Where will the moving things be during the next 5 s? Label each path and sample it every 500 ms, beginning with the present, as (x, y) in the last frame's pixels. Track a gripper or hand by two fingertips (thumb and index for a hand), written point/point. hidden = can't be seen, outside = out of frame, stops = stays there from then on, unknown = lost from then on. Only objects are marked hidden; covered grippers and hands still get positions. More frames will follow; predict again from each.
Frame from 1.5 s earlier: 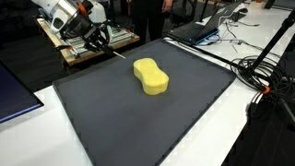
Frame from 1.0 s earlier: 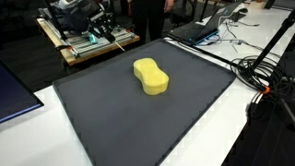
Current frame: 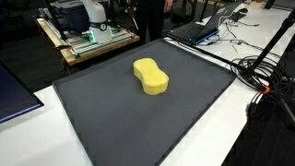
thin wooden stick: (135, 22) (146, 19) (156, 18) (164, 27) (172, 32) (176, 37) (175, 45) (174, 52) (168, 59) (163, 65) (151, 68)
human hand on the left: (130, 1)/(129, 3) (132, 2)/(130, 5) (134, 3)/(131, 6) (136, 3)/(134, 6) (138, 4)/(135, 7) (139, 4)/(135, 7) (138, 4)/(135, 7) (138, 3)/(135, 7) (136, 3)/(133, 6) stops
gripper: (130, 17)/(133, 17) (143, 10)/(145, 10) (156, 11)/(158, 11) (163, 21)/(166, 21) (170, 26)/(173, 27) (178, 31)/(182, 32) (182, 38)/(186, 39) (175, 48)/(179, 48) (165, 54)/(169, 54) (161, 60)/(165, 60) (148, 65)/(151, 65)

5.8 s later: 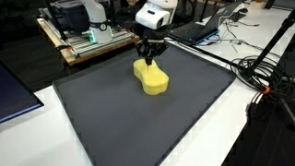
thin wooden stick: (148, 66) (154, 69) (154, 72) (153, 75) (153, 77) (153, 79) (153, 80) (153, 80) (152, 76) (151, 73) (150, 67)
gripper: (145, 63)/(149, 63) (152, 66)/(155, 66) (149, 70)/(152, 70) (151, 72)/(154, 72) (151, 75)/(154, 75) (151, 77)/(153, 77) (151, 77)/(154, 77) (151, 77)/(154, 77) (151, 75)/(154, 75) (149, 70)/(152, 70) (147, 64)/(150, 64)

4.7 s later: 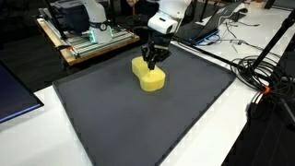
thin wooden stick: (150, 71) (150, 65) (157, 59) (162, 57) (163, 57) (164, 57) (166, 58) (167, 61) (161, 67) (151, 73) (143, 80)
gripper: (148, 68)/(151, 68) (148, 61)/(151, 61) (156, 54)/(159, 55) (163, 52)/(166, 53) (164, 52)/(166, 53) (165, 53)/(167, 54) (168, 54)/(170, 54) (170, 58)/(172, 58) (162, 65)/(164, 65) (149, 72)/(152, 70) (143, 79)/(146, 77)

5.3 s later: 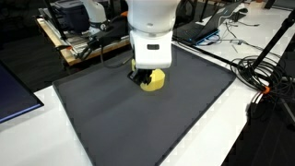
thin wooden stick: (139, 83) (134, 79) (128, 69) (123, 60) (122, 54) (118, 49) (115, 44) (117, 40) (122, 35) (130, 26) (142, 18)
gripper: (142, 83)/(144, 80) (132, 80)/(135, 78) (123, 69)/(126, 67) (117, 60)/(120, 58) (115, 53)/(118, 52) (113, 47)/(116, 46) (108, 42)/(110, 41) (112, 36)/(115, 35) (115, 33)/(118, 32) (126, 21)/(128, 20) (141, 12)/(143, 12)

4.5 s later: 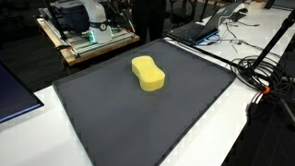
thin wooden stick: (131, 25) (143, 18) (147, 17) (150, 16) (155, 14) (162, 14) (172, 17) (183, 22) (184, 26) (175, 31) (163, 36)
human hand on the left: (132, 2)/(130, 5) (133, 2)/(130, 5) (134, 2)/(132, 6) (136, 3)/(133, 6) (136, 3)/(133, 7) (137, 3)/(134, 7) (138, 4)/(135, 7) (139, 4)/(136, 8) (138, 4)/(135, 8) stops
gripper: (127, 20)/(129, 19) (141, 12)/(144, 12) (147, 11)/(149, 11) (148, 11)/(150, 11) (155, 8)/(157, 9) (162, 7)/(164, 8) (173, 11)/(175, 12) (185, 16)/(187, 17) (186, 20)/(188, 21) (178, 24)/(181, 25) (161, 30)/(164, 31)

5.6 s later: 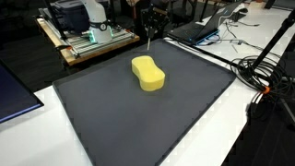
thin wooden stick: (149, 41) (147, 48) (144, 54) (142, 60) (141, 62) (142, 63) (143, 64) (143, 64) (143, 65) (143, 63) (143, 61)
gripper: (148, 37)/(151, 37) (148, 37)/(151, 38) (143, 49)/(146, 50) (139, 58)/(142, 58) (140, 59)/(142, 59) (139, 60)/(142, 61) (141, 61)/(144, 61) (141, 62)/(144, 62) (142, 62)/(144, 62) (141, 61)/(144, 61) (143, 56)/(145, 56)

